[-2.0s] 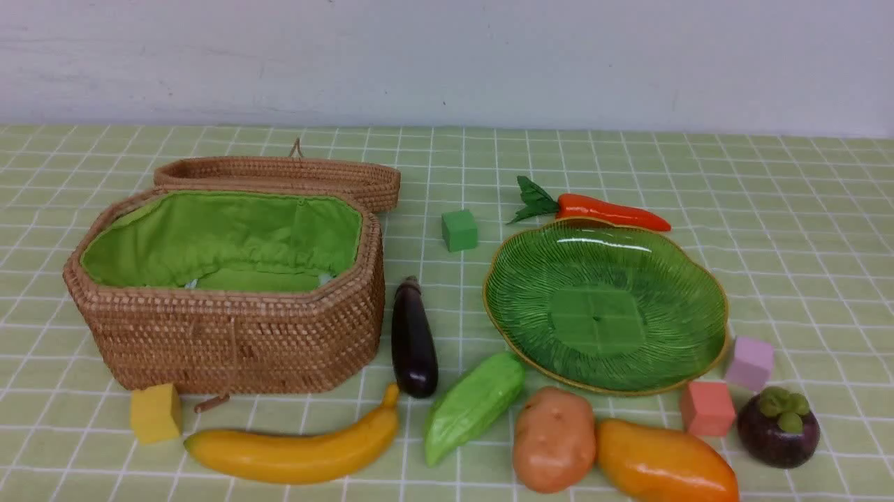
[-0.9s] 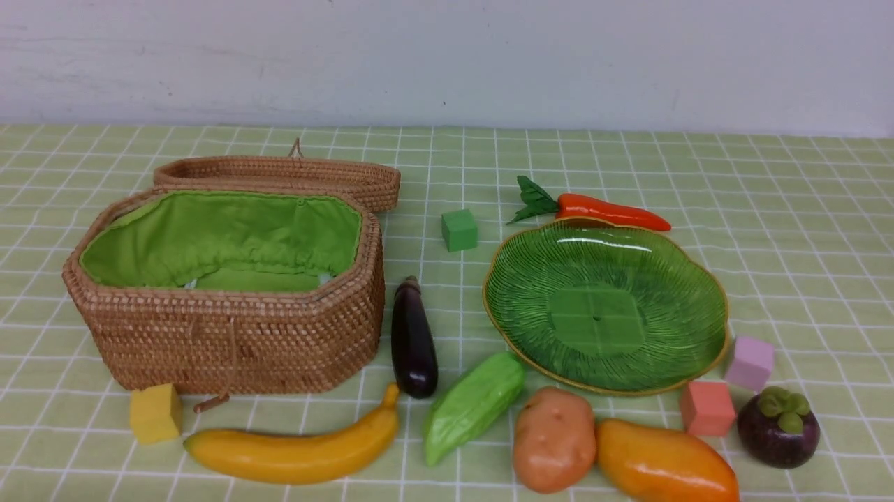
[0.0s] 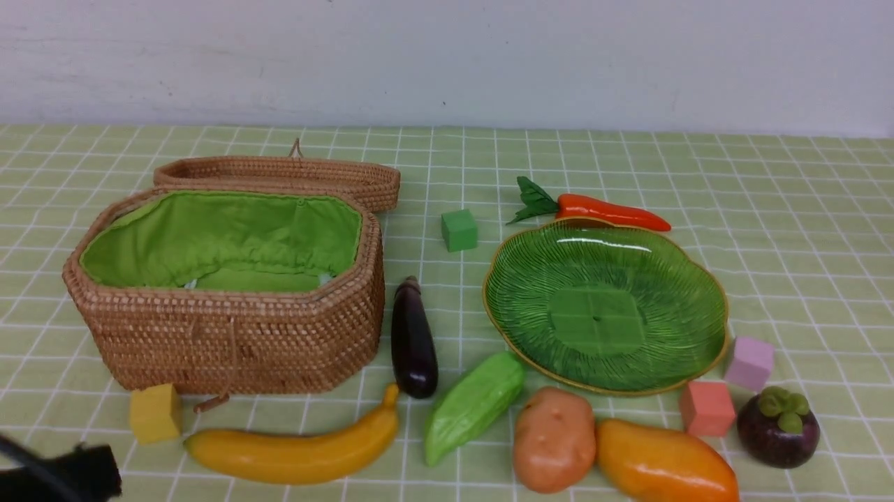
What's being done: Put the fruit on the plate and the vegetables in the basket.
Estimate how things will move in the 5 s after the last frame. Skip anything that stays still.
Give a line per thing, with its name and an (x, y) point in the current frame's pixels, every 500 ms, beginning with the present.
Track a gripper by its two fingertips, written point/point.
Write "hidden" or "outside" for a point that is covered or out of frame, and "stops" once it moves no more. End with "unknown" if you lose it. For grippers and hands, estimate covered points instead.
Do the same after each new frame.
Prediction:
yellow banana: (298, 450) (298, 450) (298, 450) (298, 450) (298, 450) (298, 450) (298, 450) (296, 453) (286, 466) (268, 437) (219, 291)
robot's left gripper: (104, 466)/(104, 466) (215, 499)/(215, 499) (286, 458)/(286, 458) (286, 442)/(286, 442) (287, 440)/(287, 440) (301, 482)/(305, 490) (319, 420)/outside (319, 433)/(324, 499) (317, 464)/(321, 501) (289, 472)/outside (208, 185)/(224, 225)

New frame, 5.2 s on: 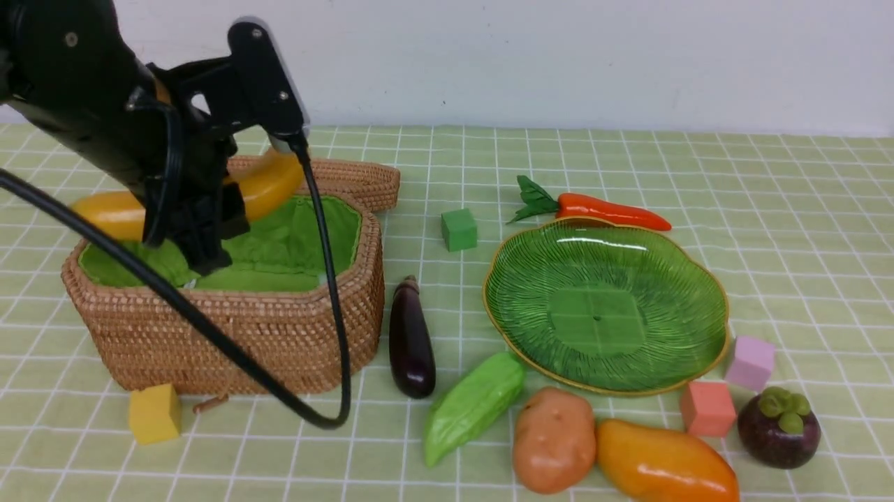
yellow banana: (193, 209) (510, 208) (594, 273) (610, 307) (614, 317) (609, 322) stops
green gourd: (475, 404) (475, 404) (475, 404) (475, 404) (475, 404) (475, 404) (475, 404) (474, 403) (468, 392) (452, 336) (284, 247)
robot's left gripper: (228, 193)/(240, 230) (530, 197)/(541, 232) (618, 262)/(632, 291) (618, 238)/(651, 297) (504, 149)/(504, 149) (453, 375)/(453, 375) (475, 365)/(507, 402) (471, 361)/(504, 416) (475, 371)/(501, 415) (486, 290)/(524, 336) (299, 191)/(341, 236)

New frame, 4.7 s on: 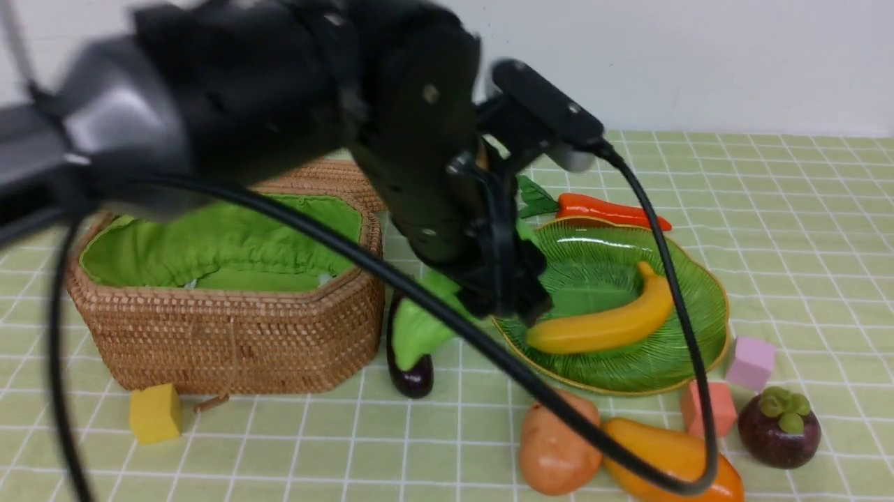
green gourd: (441, 303) (179, 209) (187, 215) (217, 259) (235, 286) hidden hidden hidden hidden hidden hidden
robot's left gripper: (462, 253)/(505, 301) (208, 174)/(243, 219) (201, 187)/(234, 227) (204, 154)/(262, 187) (510, 355)/(513, 357) (485, 374)/(531, 400) (437, 333)/(487, 358) (419, 319)/(466, 346) (407, 328)/(449, 358) (395, 320)/(437, 349) (397, 338)/(437, 365)

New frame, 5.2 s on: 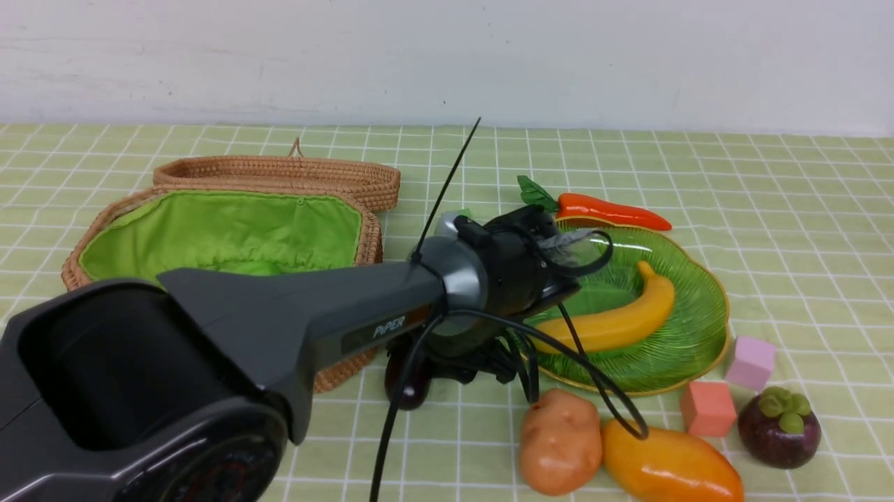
purple eggplant: (412, 351) (412, 353) (484, 264) (264, 124) (213, 222) (243, 279) (272, 297) stops
robot's left gripper: (401, 343)/(437, 366) (398, 342)/(432, 369) (476, 246)/(520, 280) (230, 111)/(269, 140) (189, 219)/(211, 254) (167, 214)/(210, 265) (193, 169)/(193, 169) (240, 441)/(240, 441) (272, 470)/(272, 470) (279, 492)/(279, 492) (278, 490)/(278, 490)
robot's right gripper: outside outside outside outside outside outside (880, 392)/(882, 386) (794, 319)/(797, 318) (842, 394)/(860, 393) (758, 440)/(843, 444) (739, 440)/(807, 439)

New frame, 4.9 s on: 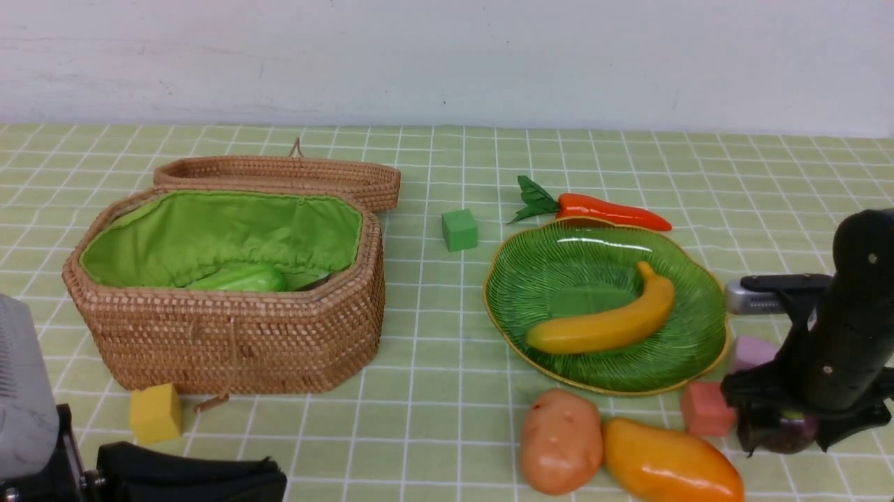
dark purple mangosteen: (779, 420) (783, 416) (799, 408) (785, 408) (775, 386) (765, 375) (770, 378) (777, 385) (784, 396) (781, 410) (817, 354)
lilac cube: (753, 361) (753, 361) (752, 361) (750, 358) (749, 340) (746, 337) (747, 335) hidden hidden (747, 337) (746, 337)
robot's right gripper: (743, 440)/(812, 439) (745, 452)/(813, 448) (757, 429)/(831, 429) (754, 440)/(826, 440) (741, 411)/(810, 410) (750, 435)/(821, 435) (755, 370)/(829, 374) (728, 360)/(796, 362) (733, 383)/(801, 384) (727, 404)/(789, 405) (751, 344)/(818, 344)

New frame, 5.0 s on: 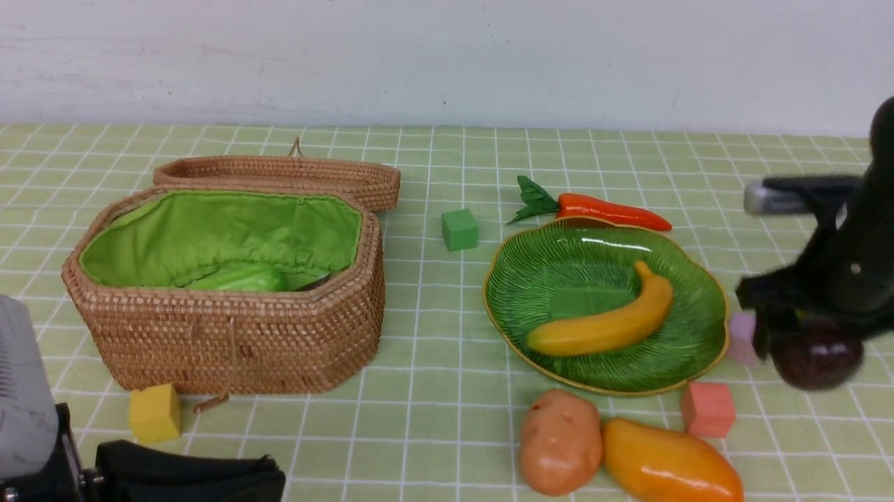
dark purple mangosteen: (817, 354) (674, 300) (604, 289) stops
orange mango: (672, 463) (672, 463) (672, 463) (672, 463) (672, 463) (670, 466) (673, 464) (679, 489) (645, 317) (555, 264) (556, 252)
robot's left gripper: (277, 487)/(278, 490) (262, 422)/(264, 425) (260, 410)/(262, 413) (264, 430)/(267, 435) (277, 501)/outside (278, 499)/outside (281, 496)/outside (282, 495)/outside (275, 464)/(278, 471) (247, 394)/(250, 398) (259, 438)/(261, 443)
robot's right gripper: (751, 344)/(818, 344) (576, 243)/(626, 244) (569, 257)/(628, 253) (684, 281)/(708, 275) (680, 455)/(710, 413) (649, 497)/(684, 439) outside/(683, 454) outside/(698, 483) (615, 343)/(667, 305) (526, 277)/(577, 258) (526, 268)/(579, 244)

